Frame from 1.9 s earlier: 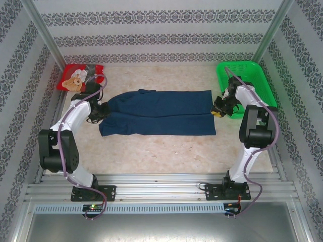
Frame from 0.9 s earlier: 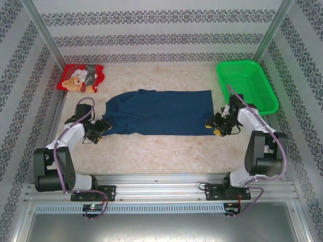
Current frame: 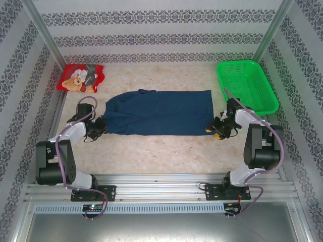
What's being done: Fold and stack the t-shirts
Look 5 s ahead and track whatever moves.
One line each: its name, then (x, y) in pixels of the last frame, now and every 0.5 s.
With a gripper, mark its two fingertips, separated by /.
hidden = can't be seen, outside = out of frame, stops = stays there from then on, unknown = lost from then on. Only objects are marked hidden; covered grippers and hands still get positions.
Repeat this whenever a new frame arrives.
navy blue t-shirt: (158, 113) (159, 116) (159, 122) (159, 125) stops
robot's left gripper: (105, 130)/(105, 130) (103, 132)/(103, 132) (101, 137)/(101, 137) (95, 141)/(102, 135) (112, 140)/(117, 134) (115, 138)/(119, 132) (117, 138)/(120, 134) (116, 139)/(120, 132) (117, 141)/(121, 135) (119, 136)/(120, 135) (120, 128)/(120, 128)
robot's right gripper: (207, 131)/(214, 136) (211, 132)/(212, 132) (214, 145)/(214, 145) (212, 142)/(219, 148) (198, 127)/(211, 135) (192, 125)/(205, 131) (191, 123)/(204, 129) stops

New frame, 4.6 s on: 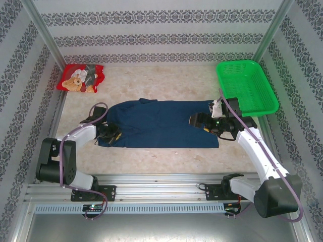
navy blue t-shirt: (159, 125) (159, 125) (159, 125) (159, 125) (159, 125) (159, 125) (159, 125) (159, 125) (155, 128) stops
robot's left gripper: (119, 136)/(120, 135) (121, 123)/(121, 123) (128, 117)/(128, 117) (134, 113)/(134, 113) (139, 112)/(139, 112) (138, 112)/(145, 108) (113, 123)/(124, 113) (105, 142)/(113, 134) (98, 149)/(107, 138) (97, 95)/(109, 86) (120, 102)/(129, 98)
robot's right gripper: (190, 122)/(203, 128) (190, 122)/(204, 128) (190, 122)/(203, 128) (190, 122)/(203, 128) (190, 123)/(203, 129) (190, 123)/(203, 129) (187, 127)/(202, 134) (189, 132)/(203, 137) (189, 135)/(203, 140) (189, 103)/(204, 107) (193, 106)/(207, 111)

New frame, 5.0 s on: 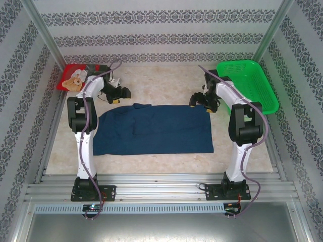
robot's left gripper: (120, 102)/(129, 98) (124, 105)/(133, 103) (129, 110)/(129, 110) (128, 100)/(128, 100) (128, 124)/(132, 125) (116, 117)/(127, 114) (115, 105)/(124, 100) (120, 107)/(127, 104) (133, 100)/(135, 100) (143, 100)/(146, 100) (120, 103)/(129, 101)
robot's right gripper: (193, 106)/(206, 111) (191, 105)/(205, 110) (186, 95)/(201, 100) (185, 97)/(199, 102) (185, 97)/(200, 102) (185, 97)/(200, 102) (185, 99)/(199, 104) stops

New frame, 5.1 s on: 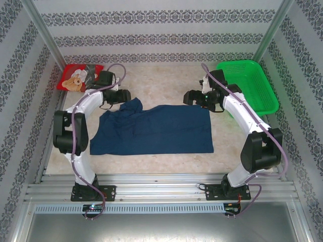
robot's left gripper: (120, 100)/(129, 98) (123, 105)/(131, 105) (126, 107)/(129, 107) (128, 98)/(128, 98) (129, 88)/(129, 88) (142, 90)/(143, 90) (147, 118)/(151, 118) (145, 88)/(154, 89) (147, 101)/(153, 105) (149, 101)/(155, 105) (151, 104)/(154, 106)
robot's right gripper: (186, 101)/(201, 106) (187, 102)/(202, 107) (187, 103)/(202, 107) (189, 105)/(204, 110) (190, 107)/(205, 113) stops

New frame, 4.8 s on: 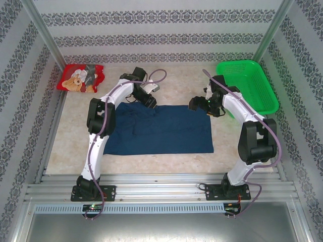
robot's left gripper: (150, 103)/(154, 106) (152, 106)/(152, 106) (147, 89)/(147, 89) (142, 87)/(142, 87) (135, 84)/(135, 84) (127, 81)/(128, 81) (123, 78)/(123, 78) (122, 77)/(122, 77) (122, 77)/(122, 77) (122, 78)/(122, 78) (118, 77)/(118, 77)
robot's right gripper: (192, 109)/(207, 113) (193, 108)/(208, 113) (194, 106)/(209, 111) (197, 103)/(211, 107) (195, 104)/(206, 106) (198, 104)/(208, 105) (200, 105)/(203, 105) (200, 104)/(209, 104) (202, 104)/(209, 105) (204, 105)/(204, 105) (204, 100)/(204, 100)

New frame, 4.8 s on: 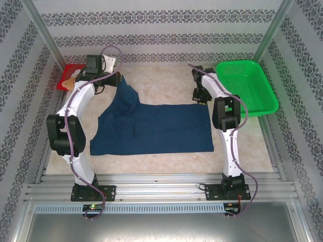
navy blue t-shirt: (151, 126) (151, 124) (150, 123) (151, 123) (152, 129) (151, 133) stops
robot's left gripper: (119, 77)/(119, 77) (117, 76)/(117, 76) (107, 76)/(107, 76) (105, 80)/(105, 80) (102, 102)/(102, 102) (96, 117)/(96, 117) (94, 128)/(94, 128) (96, 139)/(96, 139) (85, 143)/(94, 136) (105, 123)/(115, 118) (111, 123)/(119, 121)
robot's right gripper: (204, 103)/(204, 103) (203, 98)/(204, 98) (203, 96)/(203, 96) (204, 97)/(205, 97) (206, 111)/(207, 111) (208, 122)/(208, 122) (209, 130)/(209, 130) (207, 132)/(209, 132) (203, 129)/(215, 132) (181, 117)/(197, 117) (178, 119)/(193, 118)

